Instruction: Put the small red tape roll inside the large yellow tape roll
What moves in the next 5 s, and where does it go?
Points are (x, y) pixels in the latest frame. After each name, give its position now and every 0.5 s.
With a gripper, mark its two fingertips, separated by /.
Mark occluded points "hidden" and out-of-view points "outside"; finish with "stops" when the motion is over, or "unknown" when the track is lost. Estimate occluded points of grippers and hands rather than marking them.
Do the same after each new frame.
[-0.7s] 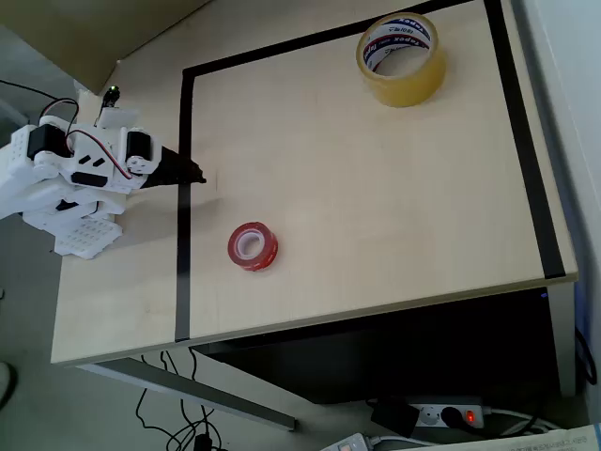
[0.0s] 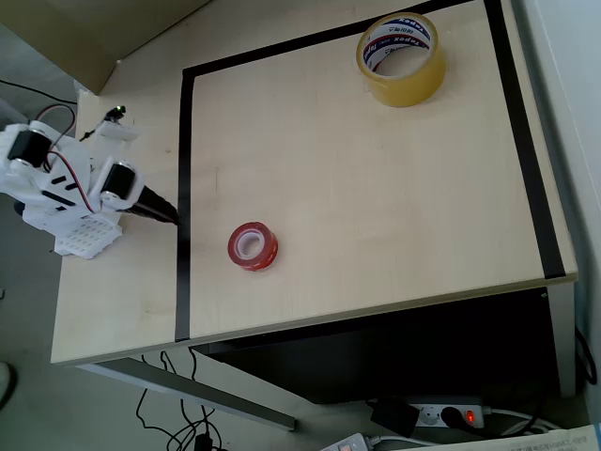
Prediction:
small red tape roll: (253, 246) (253, 246) (253, 246) (251, 247) (244, 249) (253, 226) (300, 111) (342, 51) (367, 58) (393, 66) (403, 69)
gripper: (185, 218)/(185, 218) (177, 221)/(179, 221) (189, 229)/(212, 228) (213, 242)/(238, 241) (222, 252)/(228, 252) (235, 246)/(240, 246) (293, 128)/(294, 123) (340, 65)/(341, 60) (362, 56)/(363, 51) (365, 68)/(368, 58) (324, 120)/(324, 119)

